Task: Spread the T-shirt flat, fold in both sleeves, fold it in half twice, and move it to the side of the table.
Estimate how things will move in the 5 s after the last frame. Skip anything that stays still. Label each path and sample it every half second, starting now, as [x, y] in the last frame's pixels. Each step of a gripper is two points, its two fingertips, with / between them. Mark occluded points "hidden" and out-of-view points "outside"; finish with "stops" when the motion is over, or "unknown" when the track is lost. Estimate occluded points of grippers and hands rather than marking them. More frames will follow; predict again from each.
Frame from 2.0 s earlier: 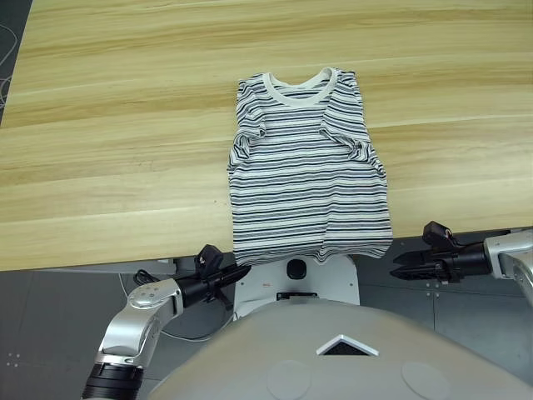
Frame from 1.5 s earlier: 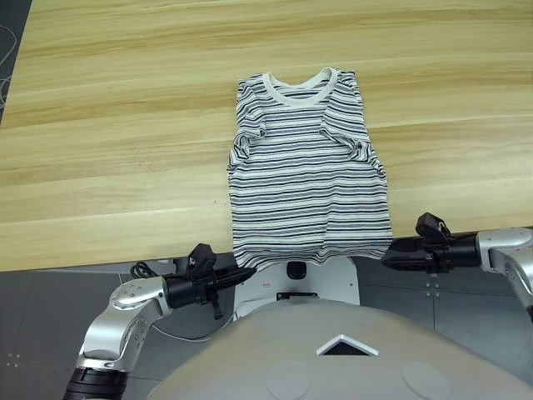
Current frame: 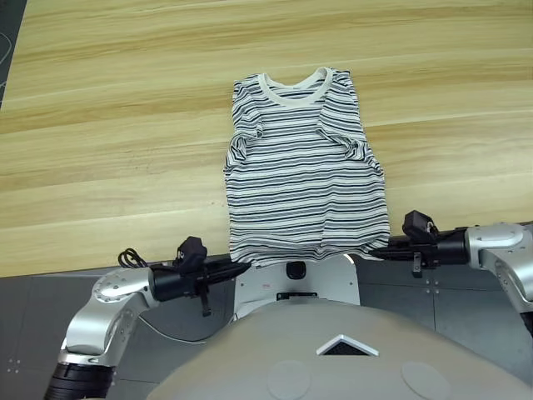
striped T-shirt: [306, 173] [303, 155] [298, 142] [302, 129] [294, 104] [299, 119] [299, 123] [299, 123] [299, 123] [289, 125] [335, 111]
left gripper: [252, 264]/[249, 262] [241, 226]/[238, 223] [250, 162]/[247, 162] [231, 99]/[229, 102] [211, 49]/[211, 53] [231, 72]/[231, 76] [201, 47]/[202, 57] outside outside outside outside
right gripper: [368, 252]/[371, 250] [365, 210]/[367, 208] [330, 152]/[332, 156] [361, 68]/[361, 71] [361, 35]/[360, 39] [357, 69]/[356, 74] [377, 19]/[374, 32] [328, 72]/[315, 89] [259, 161]/[264, 140] [242, 151]/[244, 146] [338, 138]/[336, 132]

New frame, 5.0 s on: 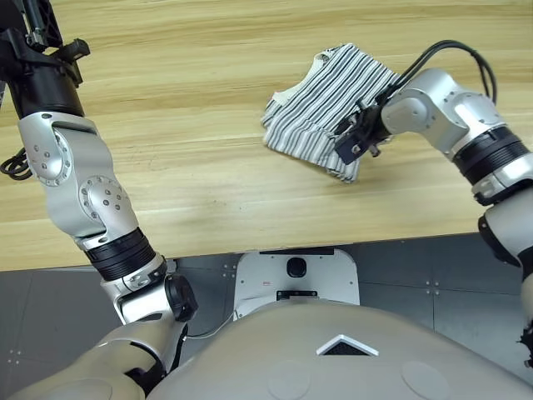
striped T-shirt: [335, 111] [366, 111] [366, 111] [366, 111] [365, 111] [363, 112] [360, 113] [350, 121] [328, 141] [309, 155] [308, 145]
left gripper: outside [116, 18]/[142, 12] [232, 94]/[227, 64] [270, 126]/[281, 94] [294, 145]/[312, 117] [297, 145]/[308, 127] [300, 146]/[305, 137] [297, 154]/[297, 152] [282, 176]/[281, 174] [270, 186]/[268, 185] [267, 153]/[265, 153]
right gripper: [338, 138]/[336, 132] [387, 147]/[384, 136] [394, 153]/[391, 132] [404, 166]/[399, 139] [406, 173]/[400, 146] [394, 169]/[390, 152] [382, 166]/[379, 158] [372, 166]/[371, 164] [366, 171]/[366, 172] [360, 169]/[361, 172] [355, 140]/[355, 143]

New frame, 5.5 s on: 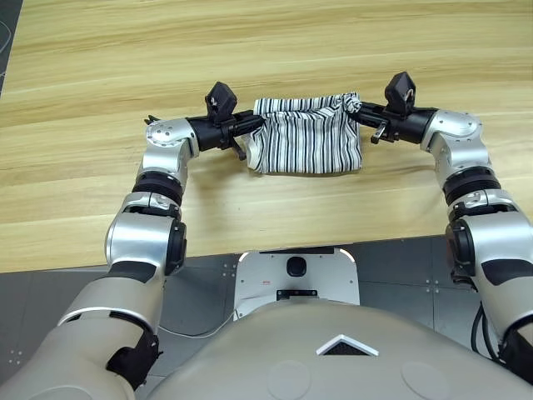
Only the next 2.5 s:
striped T-shirt: [306, 135] [304, 134] [322, 132] [372, 128] [422, 123] [451, 120]
left gripper: [265, 119]/[263, 122] outside outside outside outside [12, 0]/[47, 0]
right gripper: [349, 111]/[348, 114] [349, 64]/[339, 86] [350, 37]/[333, 69] outside outside outside

